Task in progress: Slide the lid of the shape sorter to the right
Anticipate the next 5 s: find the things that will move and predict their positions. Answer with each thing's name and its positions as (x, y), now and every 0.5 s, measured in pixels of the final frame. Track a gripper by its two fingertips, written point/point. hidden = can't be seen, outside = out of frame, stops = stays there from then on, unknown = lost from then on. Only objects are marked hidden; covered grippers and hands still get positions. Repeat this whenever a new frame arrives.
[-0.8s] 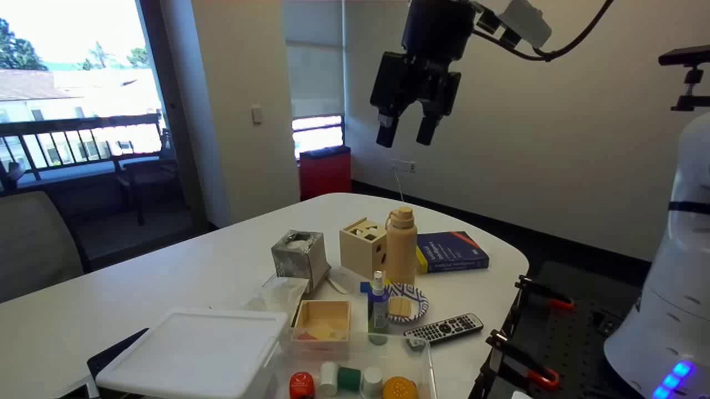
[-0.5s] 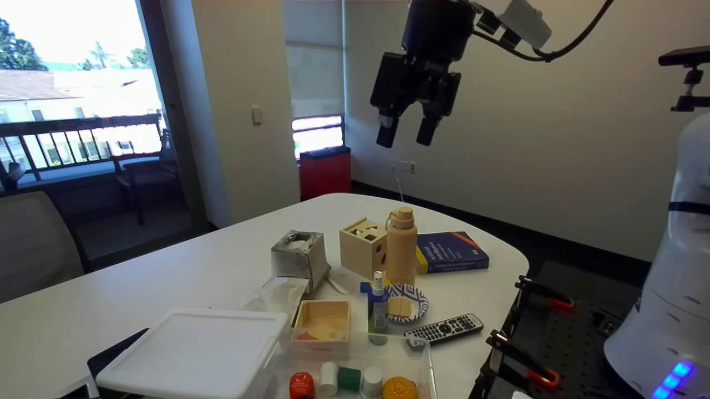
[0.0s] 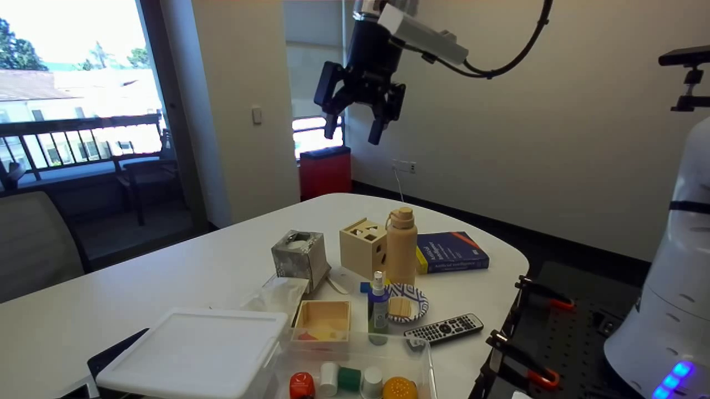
gripper: (369, 143)/(328, 138) (341, 151)/(303, 145) (334, 180)/(305, 172) (337, 202)/(313, 194) (355, 207)/(333, 200) (366, 226)/(346, 221) (371, 232)/(352, 229) stops

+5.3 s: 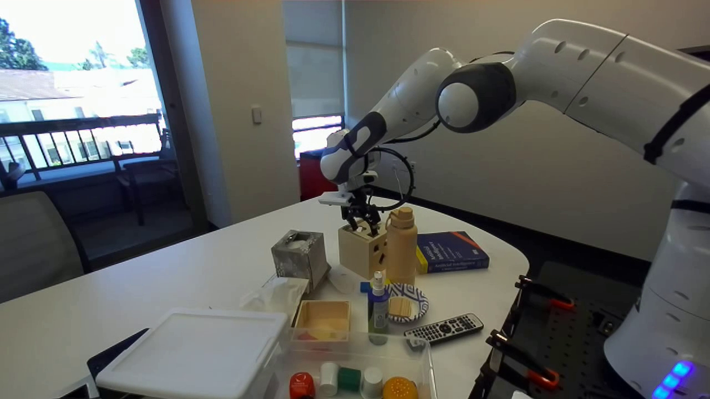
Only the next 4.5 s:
gripper: (374, 235)/(356, 232) (378, 234)/(360, 230) (379, 234)/(362, 230) (381, 232)/(365, 228) (384, 231)/(367, 227) (385, 230)/(369, 226) (382, 229)/(366, 224) (364, 214)/(348, 207) (343, 186)/(327, 175) (321, 157)/(305, 145)

